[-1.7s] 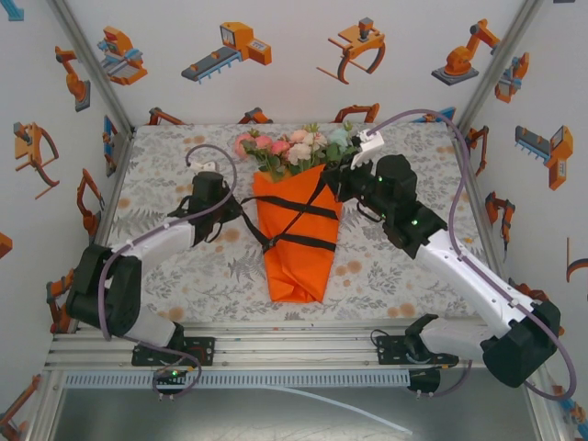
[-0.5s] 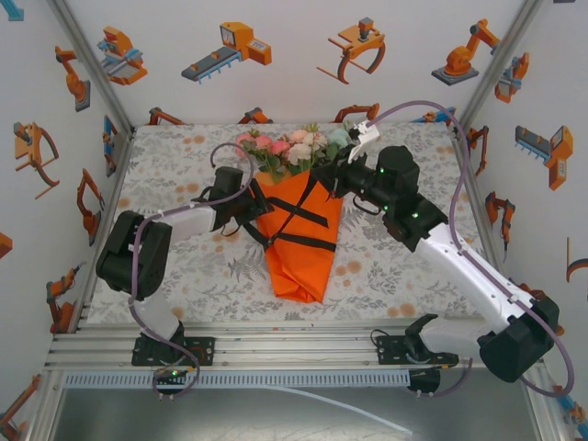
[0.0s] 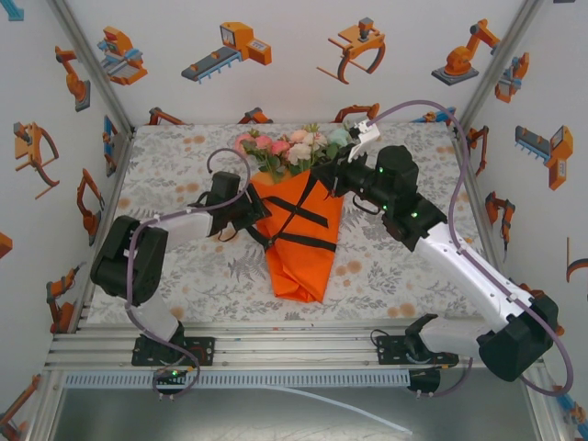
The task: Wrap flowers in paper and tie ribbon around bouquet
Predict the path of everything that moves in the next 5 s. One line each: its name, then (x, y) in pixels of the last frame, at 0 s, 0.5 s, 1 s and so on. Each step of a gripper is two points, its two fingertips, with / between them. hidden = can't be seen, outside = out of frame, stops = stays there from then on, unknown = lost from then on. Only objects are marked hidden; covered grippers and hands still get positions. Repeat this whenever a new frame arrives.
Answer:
orange paper-wrapped flower bouquet: (298, 211) (298, 211) (294, 211) (288, 209) (287, 209) (286, 209) (285, 209) (285, 208) (285, 205) (286, 195) (293, 195)
black printed ribbon: (291, 217) (291, 217) (288, 219) (287, 222) (289, 224) (287, 230) (285, 235) (282, 230) (278, 226) (281, 229) (304, 236)
robot's left gripper: (250, 208)/(263, 201) (248, 210)/(261, 202) (257, 206)/(257, 206) (244, 209)/(244, 209) (243, 209)/(243, 209) (241, 209)/(248, 204) (217, 211)/(231, 201) (229, 222)/(233, 218) (208, 213)/(208, 213) (178, 216)/(178, 216) (178, 214)/(180, 211)
robot's right gripper: (318, 154)/(318, 154) (318, 154)/(318, 154) (330, 151)/(330, 151) (361, 148)/(361, 148) (384, 142)/(384, 142) (373, 145)/(373, 145) (354, 161)/(354, 161) (354, 160)/(354, 160) (414, 171)/(414, 171) (441, 209)/(441, 209) (449, 211)/(449, 211)

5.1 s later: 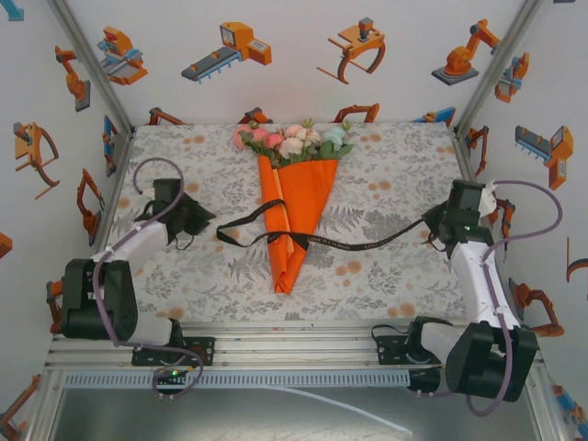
black printed ribbon: (304, 237) (307, 238) (307, 238) (295, 243) (282, 248) (301, 251) (307, 251) (305, 251) (308, 248) (311, 245) (314, 241)
robot's left gripper: (195, 214)/(201, 206) (230, 247)/(236, 231) (236, 235)/(236, 235) (202, 236)/(202, 236) (188, 250)/(188, 250) (199, 240)/(205, 227) (176, 206)/(193, 194) (190, 218)/(208, 213) (207, 220)/(217, 217) (224, 196)/(224, 196) (250, 190)/(250, 190)
robot's right gripper: (443, 210)/(443, 210) (436, 209)/(436, 209) (437, 209)/(437, 209) (467, 222)/(467, 222) (481, 243)/(481, 243) (476, 210)/(483, 230) (393, 209)/(409, 227) (340, 228)/(360, 227) (307, 256)/(315, 237) (304, 236)/(304, 236) (304, 230)/(304, 230)

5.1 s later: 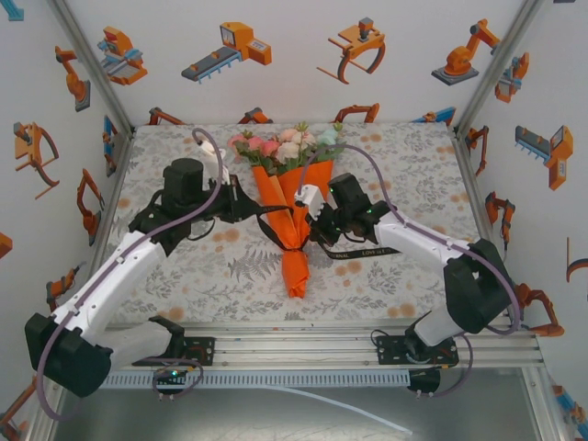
black printed ribbon: (315, 241) (317, 244) (319, 247) (321, 249) (323, 255) (321, 250) (320, 248) (319, 247) (318, 244) (312, 238) (306, 233)
robot's left gripper: (256, 190)/(256, 190) (275, 198)/(275, 198) (274, 196)/(274, 196) (273, 195)/(273, 195) (272, 196)/(272, 196) (270, 195)/(270, 195) (253, 197)/(253, 197) (256, 188)/(256, 188) (258, 189)/(258, 189) stops
robot's right gripper: (304, 229)/(304, 229) (296, 217)/(305, 204) (284, 203)/(290, 190) (280, 196)/(280, 196) (248, 177)/(250, 173) (285, 168)/(296, 160) (385, 197)/(404, 205) (398, 233)/(417, 246) (392, 237)/(407, 252) (387, 246)/(392, 254) (384, 223)/(384, 223)

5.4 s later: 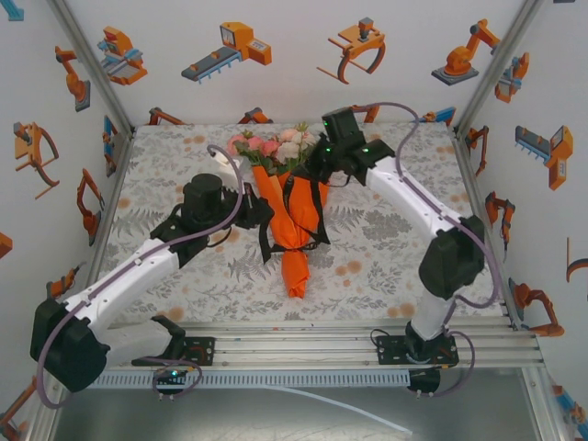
black printed ribbon: (301, 228) (286, 223) (277, 233) stops
robot's left gripper: (268, 194)/(268, 194) (274, 199)/(274, 199) (268, 193)/(268, 193) (272, 190)/(272, 190) (270, 186)/(270, 186) (241, 177)/(261, 177) (212, 215)/(228, 207) (229, 228)/(241, 222) (229, 224)/(240, 218) (235, 222)/(235, 222) (250, 235)/(252, 234)
robot's right gripper: (305, 161)/(305, 161) (239, 175)/(253, 182) (305, 174)/(318, 180) (276, 203)/(287, 190) (266, 200)/(269, 193) (276, 189)/(276, 189) (278, 191)/(278, 191) (278, 191)/(278, 191) (278, 192)/(278, 192) (278, 191)/(278, 191) (283, 182)/(283, 182)

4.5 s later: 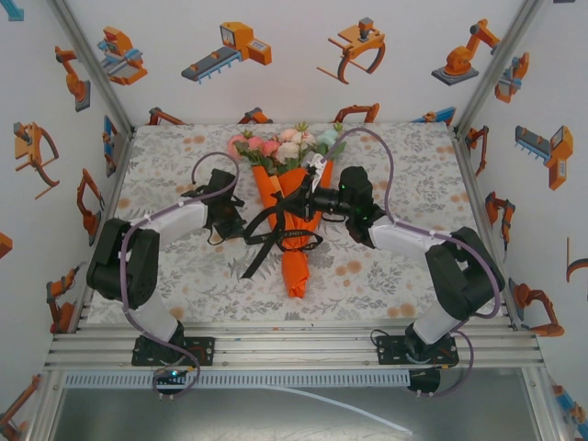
black printed ribbon: (274, 234) (274, 234) (274, 234) (276, 235) (282, 237) (289, 241) stops
robot's left gripper: (235, 222)/(235, 222) (249, 236)/(251, 234) (219, 223)/(230, 215) (233, 226)/(236, 223) (239, 222)/(239, 222) (320, 239)/(325, 233) (294, 220)/(307, 207) (234, 197)/(247, 179) (254, 203)/(268, 189) (271, 200)/(271, 200) (265, 198)/(265, 198)
robot's right gripper: (278, 191)/(278, 191) (283, 182)/(283, 182) (285, 185)/(285, 185) (284, 185)/(284, 185) (286, 184)/(286, 184) (286, 184)/(286, 184) (287, 184)/(287, 184) (282, 200)/(282, 200) (274, 209)/(274, 209) (274, 208)/(275, 206) (291, 202)/(299, 195)

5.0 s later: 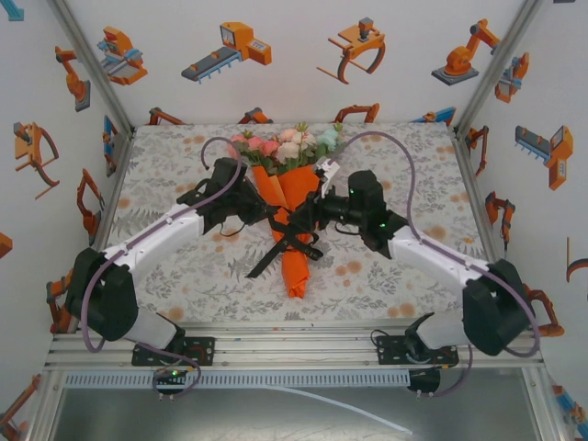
robot's left gripper: (266, 199)/(266, 199) (266, 199)/(266, 199) (257, 199)/(257, 199) (249, 204)/(249, 204) (224, 205)/(239, 200) (299, 199)/(307, 207) (309, 215)/(317, 227) (309, 217)/(314, 225) (312, 217)/(312, 217) (312, 211)/(312, 211) (308, 207)/(308, 207)
robot's right gripper: (289, 203)/(297, 196) (334, 216)/(346, 223) (325, 235)/(336, 246) (324, 239)/(324, 239) (314, 232)/(314, 232) (317, 238)/(317, 238) (315, 236)/(315, 236) (314, 236)/(314, 236) (316, 234)/(316, 234) (308, 221)/(308, 221) (304, 213)/(309, 211)

